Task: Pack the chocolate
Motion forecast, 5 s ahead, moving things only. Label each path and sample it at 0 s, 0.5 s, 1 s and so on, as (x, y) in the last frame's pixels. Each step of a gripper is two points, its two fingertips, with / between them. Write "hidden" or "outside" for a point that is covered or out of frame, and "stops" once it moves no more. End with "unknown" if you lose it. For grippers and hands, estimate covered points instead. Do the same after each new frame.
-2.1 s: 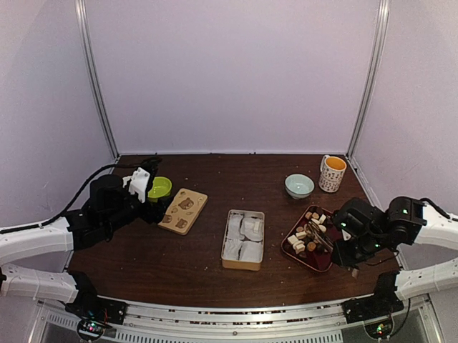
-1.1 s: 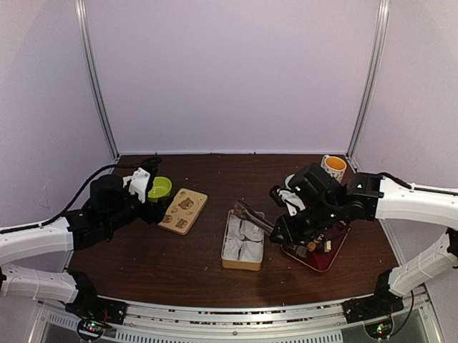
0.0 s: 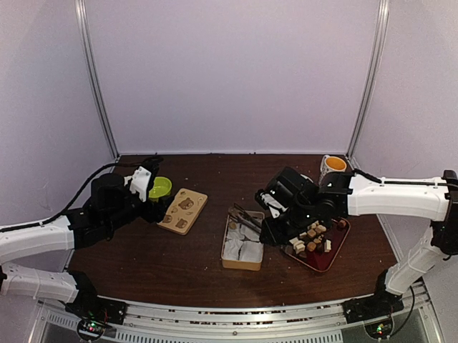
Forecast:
metal tongs: (258, 229) (264, 223) (293, 225) (326, 240) (342, 253) (345, 259) (343, 257) (342, 249) (342, 251) (342, 257) (334, 246)
light brown chocolate: (233, 225) (238, 234) stops
dark chocolate: (320, 249) (320, 249) hidden (320, 249) (320, 249) (320, 249) (320, 249) (320, 248) (320, 247) (320, 244) (309, 233)
robot's right gripper: (261, 240)/(268, 237) (263, 237)/(271, 234) (293, 233)/(302, 230) (334, 256)/(343, 253) (351, 271)/(360, 267) (346, 272)/(356, 268) (345, 270)/(353, 267) (344, 255)/(351, 252) (347, 267)/(355, 263) (345, 272)/(352, 268) (342, 252)/(346, 250)

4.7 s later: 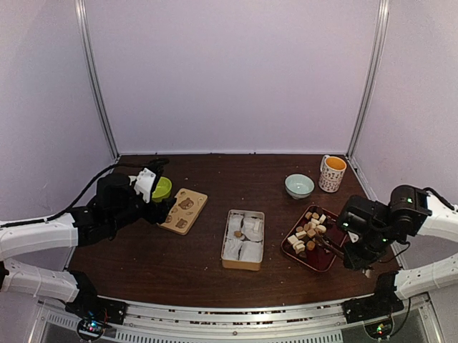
metal tongs: (341, 254) (327, 240) (294, 244) (278, 248) (267, 252) (267, 252) (274, 250) (304, 248) (327, 250) (325, 259) (323, 260)
dark chocolate: (319, 242) (299, 225) (259, 231) (242, 238) (231, 245) (229, 252) (228, 257) stops
robot's right gripper: (345, 264)/(351, 262) (332, 250)/(336, 248) (301, 255)/(305, 253) (279, 259)/(283, 257) (274, 265)/(277, 262) (273, 266)/(278, 262) (277, 260)/(283, 256) (305, 253)/(311, 249) (335, 263)/(343, 259) (332, 270)/(341, 266) (329, 272)/(338, 267)

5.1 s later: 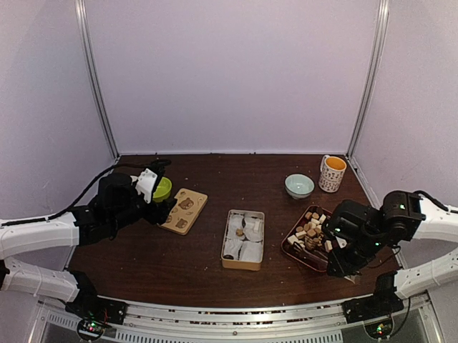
metal tongs: (323, 261) (321, 260) (322, 257) (315, 247) (291, 253) (287, 257) (288, 248) (304, 231) (327, 223) (334, 228) (338, 232)
white chocolate: (299, 248) (298, 247) (298, 243) (285, 235) (257, 243) (252, 248) (244, 255) stops
robot's right gripper: (328, 272)/(338, 267) (328, 272)/(337, 268) (328, 267)/(335, 264) (321, 258)/(327, 255) (299, 266)/(303, 263) (294, 270)/(300, 266) (293, 266)/(300, 261) (307, 239)/(315, 235) (326, 233)/(333, 232) (330, 225)/(337, 226) (331, 235)/(339, 236)

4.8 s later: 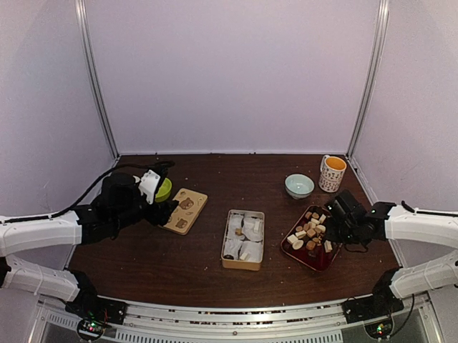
tan lid with bear pictures: (182, 211) (182, 211) (182, 211) (182, 211) (182, 211) (182, 211) (182, 211) (185, 211) (196, 216) (200, 218) (200, 218)
robot's left gripper: (158, 189)/(177, 203) (159, 190)/(178, 203) (158, 190)/(178, 203) (158, 190)/(178, 203) (162, 188)/(187, 197) (163, 204)/(189, 210) (158, 211)/(182, 212) (165, 214)/(184, 214) (182, 235)/(198, 237) (161, 231)/(181, 229) (170, 226)/(186, 223)
robot's right gripper: (331, 230)/(338, 232) (331, 237)/(340, 238) (331, 237)/(345, 239) (326, 218)/(344, 220) (288, 209)/(306, 207) (259, 202)/(276, 200) (218, 192)/(232, 193) (207, 194)/(221, 197) (213, 202)/(226, 205) (196, 207)/(210, 210) (208, 211)/(208, 211)

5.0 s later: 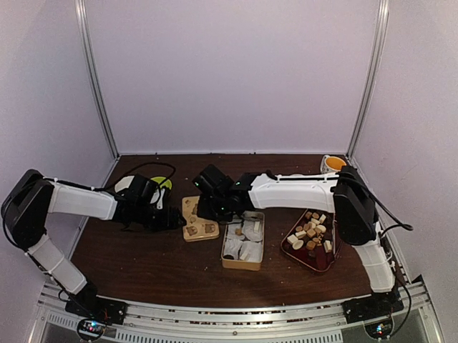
tan lid with bear pictures: (200, 218) (200, 218) (196, 217) (196, 220) (191, 241) (191, 241) (191, 241) (194, 240) (191, 239) (189, 238) (183, 237)
robot's left gripper: (170, 226)/(186, 223) (175, 227)/(190, 223) (179, 226)/(194, 222) (178, 228)/(192, 224) (168, 255)/(183, 252) (162, 251)/(177, 248) (172, 244)/(186, 241) (177, 241)/(190, 238) (175, 241)/(187, 237) (172, 244)/(183, 241) (169, 246)/(180, 243)
robot's right gripper: (208, 211)/(208, 211) (222, 215)/(222, 215) (217, 222)/(217, 222) (215, 226)/(215, 226) (212, 256)/(213, 256) (202, 241)/(218, 243) (197, 237)/(213, 240) (199, 240)/(215, 244) (199, 238)/(210, 242) (199, 236)/(206, 240) (192, 234)/(199, 237)

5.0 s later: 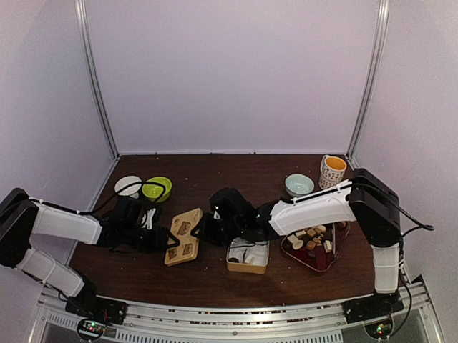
dark chocolate: (233, 259) (233, 259) (233, 259) (233, 259) (233, 259) (233, 259) (233, 259) (233, 259) (235, 260) (242, 260) (246, 260)
white chocolate: (248, 259) (248, 259) (248, 259) (248, 259) (248, 259) (248, 259) (248, 259) (248, 259) (249, 259) (257, 257) (261, 257)
tan lid with bear pictures: (183, 237) (182, 237) (181, 238) (182, 239) (189, 243) (193, 246) (193, 245) (203, 240) (220, 237) (232, 235) (234, 227)
tan tin box with paper cups: (248, 243) (248, 243) (248, 243) (248, 243) (248, 243) (248, 243) (248, 243) (248, 243) (249, 243) (255, 242) (257, 241)
robot's left gripper: (169, 246)/(180, 243) (168, 248)/(178, 244) (168, 249)/(177, 246) (168, 251)/(176, 248) (184, 249)/(190, 247) (187, 247)/(192, 244) (186, 249)/(191, 246) (176, 238)/(183, 236) (184, 246)/(191, 245) (199, 242)/(207, 240) (204, 243)/(212, 241)
robot's right gripper: (191, 233)/(198, 236) (188, 232)/(196, 235) (187, 232)/(193, 235) (189, 236)/(193, 237) (194, 243)/(198, 244) (196, 244)/(201, 245) (195, 245)/(200, 246) (209, 240)/(211, 241) (227, 237)/(228, 238) (240, 232)/(241, 232) (234, 225)/(235, 226)

